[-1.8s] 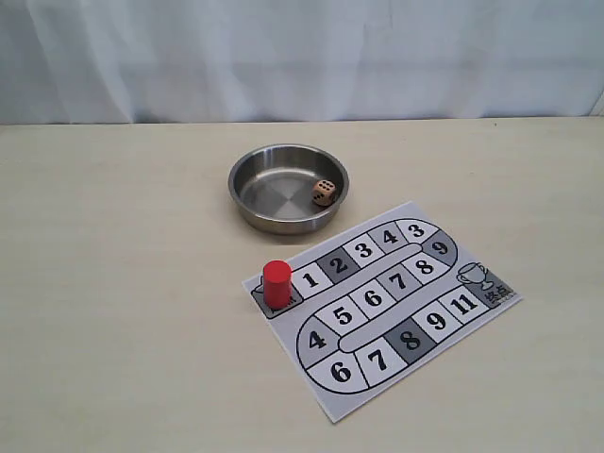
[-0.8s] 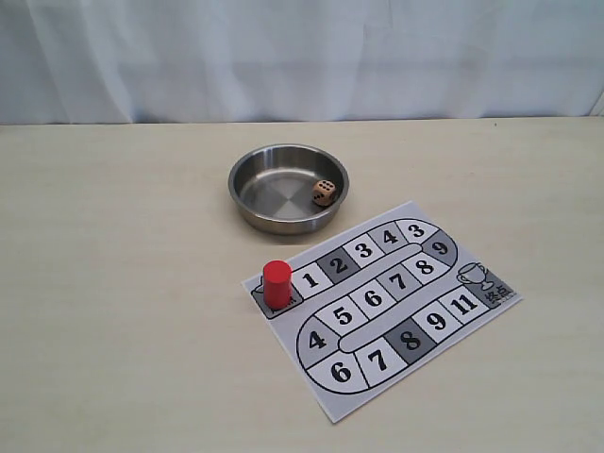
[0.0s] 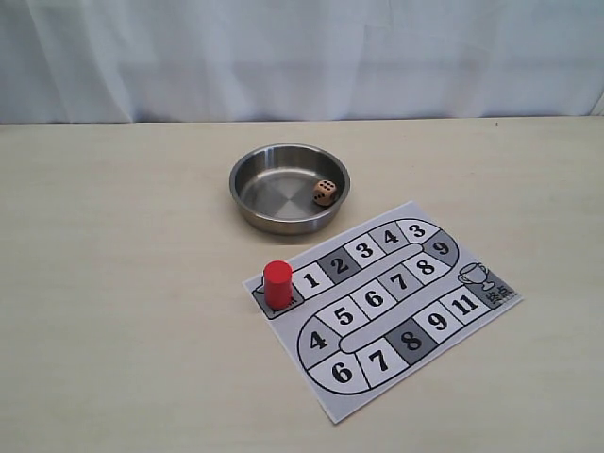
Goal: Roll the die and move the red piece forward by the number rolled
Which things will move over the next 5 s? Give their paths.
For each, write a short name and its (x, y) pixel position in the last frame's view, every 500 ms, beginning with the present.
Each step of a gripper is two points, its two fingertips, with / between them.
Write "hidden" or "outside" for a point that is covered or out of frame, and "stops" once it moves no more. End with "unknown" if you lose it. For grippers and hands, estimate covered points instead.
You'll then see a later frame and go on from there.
robot's right gripper: outside (553, 33)/(602, 27) (427, 73)/(462, 64) (314, 102)/(352, 86) (275, 146)/(311, 129) (290, 193)/(321, 172) (290, 194)/(320, 172) (295, 194)/(324, 170) (296, 202)/(325, 179) (296, 201)/(324, 177) (298, 196)/(327, 172)

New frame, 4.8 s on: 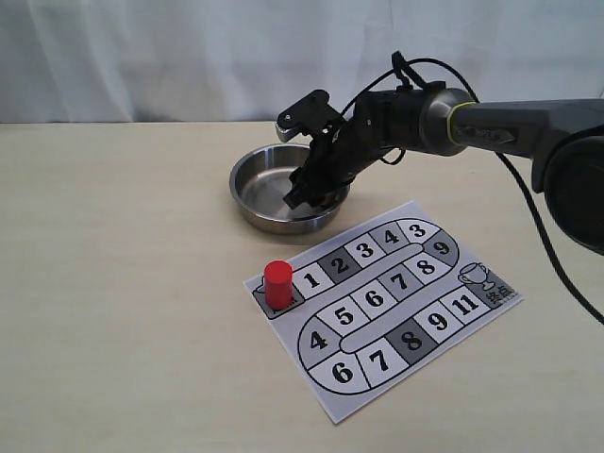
wooden die: (325, 193) hidden hidden hidden (334, 171) (421, 197) (445, 213) (453, 227) (309, 293) (317, 302) (317, 302)
robot's right gripper: (296, 197)/(325, 173) (302, 202)/(330, 176) (307, 200)/(327, 183) (307, 199)/(326, 187) (301, 161)/(324, 153) (388, 193)/(412, 188) (552, 196)/(582, 190) (454, 191)/(508, 193) (449, 194)/(512, 191) (476, 199)/(483, 199) (449, 188)/(452, 188)

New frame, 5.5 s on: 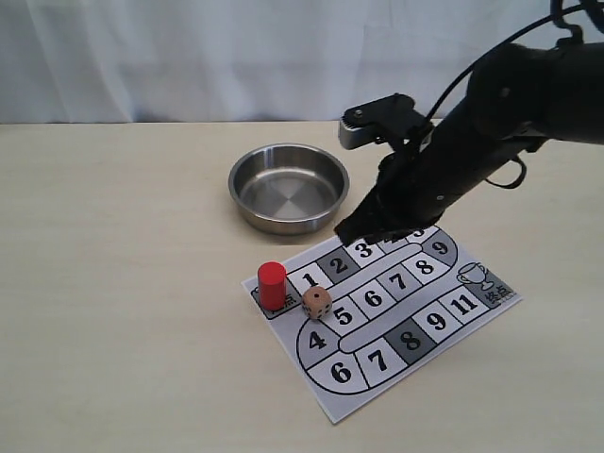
robot's right gripper: (368, 234)/(371, 233) (352, 269)/(355, 267) (342, 328)/(344, 326) (326, 325)/(329, 323) (330, 335)/(332, 333) (330, 337)/(333, 335) (300, 298)/(336, 274) (254, 272)/(295, 252) (250, 284)/(289, 262) (233, 282)/(271, 255) (241, 287)/(276, 257)

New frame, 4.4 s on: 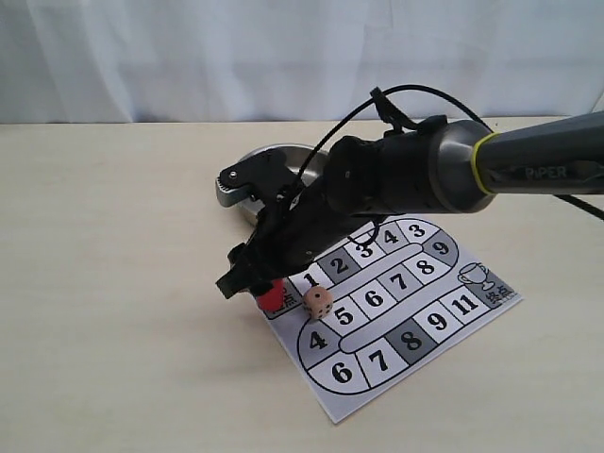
red cylindrical piece: (268, 288) (268, 288) (268, 288) (276, 281) (296, 262) (304, 269) stops
robot's right gripper: (233, 284)/(271, 258) (240, 282)/(275, 252) (246, 298)/(277, 272) (257, 285)/(281, 267) (282, 260)/(307, 247) (286, 268)/(311, 255) (287, 272)/(312, 258) (284, 266)/(312, 251) (280, 261)/(310, 245) (295, 223)/(310, 218) (391, 210)/(394, 210)

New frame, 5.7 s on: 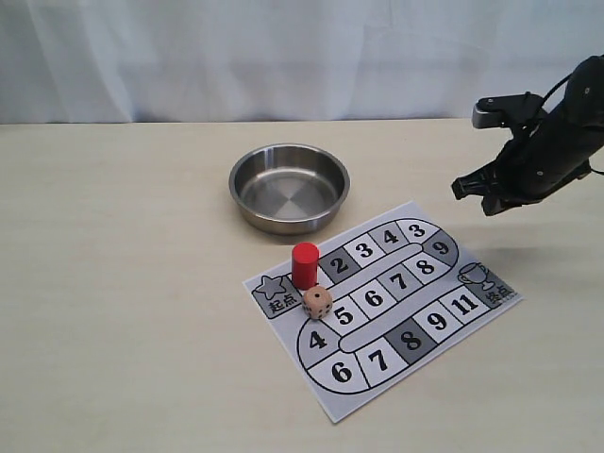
robot's right gripper: (487, 209)/(490, 209) (497, 207)/(500, 206) (555, 151)/(559, 150) outside outside outside outside outside outside stops

